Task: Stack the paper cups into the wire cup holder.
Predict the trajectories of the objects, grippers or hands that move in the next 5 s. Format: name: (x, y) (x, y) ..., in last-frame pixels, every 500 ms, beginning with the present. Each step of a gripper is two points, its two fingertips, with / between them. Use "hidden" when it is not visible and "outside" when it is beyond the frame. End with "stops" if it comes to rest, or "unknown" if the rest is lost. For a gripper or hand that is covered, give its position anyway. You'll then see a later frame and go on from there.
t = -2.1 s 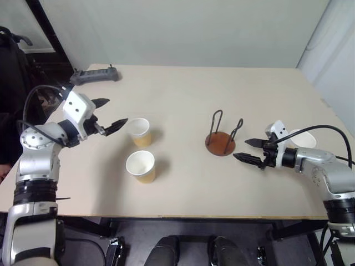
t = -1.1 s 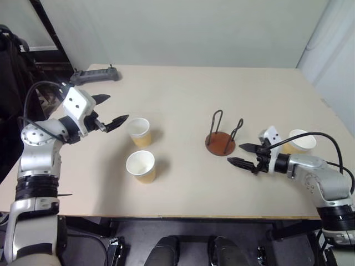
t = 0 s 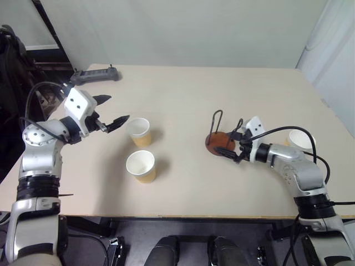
wire cup holder with wooden base: (222, 137) (222, 137) (221, 142) (220, 145) (219, 148) (212, 152) (206, 154) (205, 151) stops
left gripper: (112, 96)/(130, 115) (113, 97)/(131, 116) (114, 96)/(133, 115) (114, 95)/(133, 113) (114, 93)/(133, 112) (116, 93)/(134, 112) (117, 93)/(135, 112) (120, 94)/(137, 114) (127, 96)/(141, 117) (134, 100)/(144, 122) (142, 105)/(148, 128)
right gripper: (225, 134)/(214, 149) (214, 133)/(201, 145) (209, 139)/(207, 141) (207, 141)/(205, 144) (204, 144)/(203, 146) (197, 152)/(196, 154) (192, 158)/(191, 161) (192, 153)/(191, 158) (195, 149)/(194, 158) (206, 144)/(203, 156) (219, 141)/(217, 153)

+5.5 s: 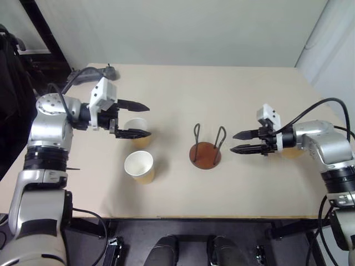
left gripper: (150, 110)/(151, 134) (153, 113)/(153, 137) (151, 114)/(151, 138) (141, 116)/(141, 141) (131, 122)/(129, 147) (132, 124)/(130, 148) (128, 123)/(123, 146) (128, 122)/(120, 145) (133, 121)/(124, 144) (137, 120)/(127, 143) (140, 122)/(130, 144)
right gripper: (232, 137)/(230, 150) (246, 127)/(241, 140) (252, 125)/(247, 139) (250, 124)/(246, 139) (247, 121)/(243, 135) (240, 115)/(238, 130) stops

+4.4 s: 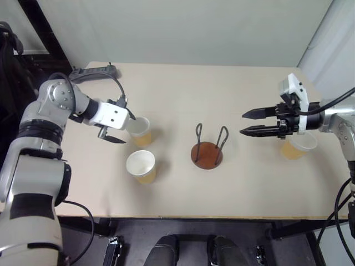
orange and white paper cup: (140, 132) (140, 132) (140, 131) (140, 131) (140, 131) (140, 127) (159, 109) (176, 103) (193, 103) (205, 103) (214, 104)
left gripper: (136, 120)/(126, 142) (140, 121)/(130, 144) (140, 124)/(130, 146) (140, 123)/(133, 143) (138, 128)/(134, 141) (141, 133)/(139, 137) (159, 116)/(158, 120) (175, 111)/(174, 114) (191, 112)/(189, 115) (202, 112)/(201, 115) (210, 114)/(209, 117)
right gripper: (242, 116)/(239, 131) (241, 116)/(239, 132) (241, 117)/(239, 133) (241, 118)/(239, 133) (241, 118)/(239, 134) (241, 118)/(239, 134) (243, 118)/(241, 134) (245, 120)/(242, 135) (248, 120)/(245, 135) (252, 122)/(249, 137) (257, 125)/(255, 140)

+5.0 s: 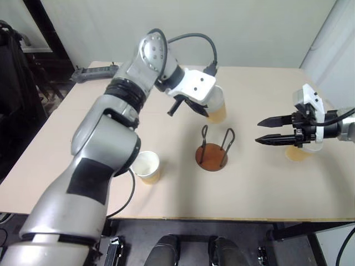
orange and white paper cup: (214, 104) (219, 109) (220, 119) (217, 124) (214, 145) (213, 145) (213, 145) (213, 145) (212, 145) (211, 145) (210, 144)
left gripper: (210, 114)/(209, 117) (215, 116)/(213, 120) (215, 126)/(214, 130) (214, 131)/(211, 135) (216, 126)/(199, 143) (225, 75)/(216, 105) (198, 78)/(194, 105) (171, 81)/(171, 105) (150, 84)/(154, 106) (151, 91)/(154, 112) (164, 76)/(169, 98)
right gripper: (257, 125)/(255, 140) (257, 127)/(257, 144) (258, 126)/(258, 144) (257, 130)/(257, 146) (257, 132)/(257, 149) (259, 134)/(259, 151) (261, 136)/(261, 153) (264, 137)/(264, 154) (267, 140)/(267, 157) (286, 125)/(284, 141) (293, 134)/(292, 150)

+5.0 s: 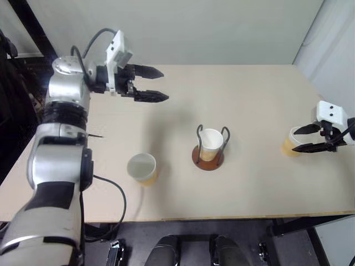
orange and white paper cup: (298, 141) (298, 141) (298, 141) (298, 141) (298, 141) (296, 141) (292, 141) (283, 142) (276, 135) (262, 111) (229, 109)
left gripper: (164, 76)/(169, 98) (161, 91)/(164, 113) (161, 93)/(164, 115) (165, 94)/(167, 117) (169, 114)/(166, 139) (174, 116)/(169, 141) (175, 116)/(170, 142) (176, 117)/(171, 143) (176, 117)/(172, 143) (178, 122)/(174, 146) (184, 124)/(179, 147)
right gripper: (293, 134)/(292, 150) (293, 136)/(292, 152) (297, 136)/(295, 152) (295, 138)/(294, 154) (293, 138)/(293, 155) (293, 139)/(292, 154) (292, 144)/(290, 150) (287, 142)/(284, 149) (281, 135)/(277, 143) (268, 112)/(264, 122) (236, 109)/(233, 119)

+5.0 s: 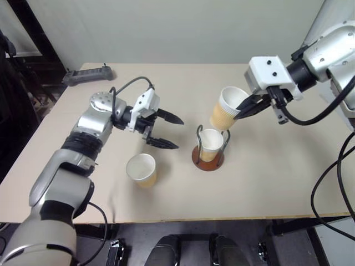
orange and white paper cup: (229, 109) (222, 115) (214, 124) (211, 127) (208, 141) (208, 142) (207, 142) stops
left gripper: (184, 124)/(179, 147) (183, 123)/(178, 147) (182, 123)/(177, 147) (181, 122)/(176, 147) (181, 124)/(175, 149) (179, 125)/(173, 149) (165, 113)/(161, 137) (151, 124)/(143, 150) (137, 145)/(118, 174) (131, 161)/(106, 190) (127, 166)/(101, 194)
right gripper: (236, 109)/(233, 119) (228, 116)/(226, 125) (220, 125)/(218, 134) (216, 129)/(215, 137) (211, 130)/(218, 142) (206, 119)/(220, 146) (222, 108)/(225, 135) (233, 114)/(233, 139) (239, 114)/(239, 138) (241, 115)/(242, 139) (240, 114)/(242, 138)

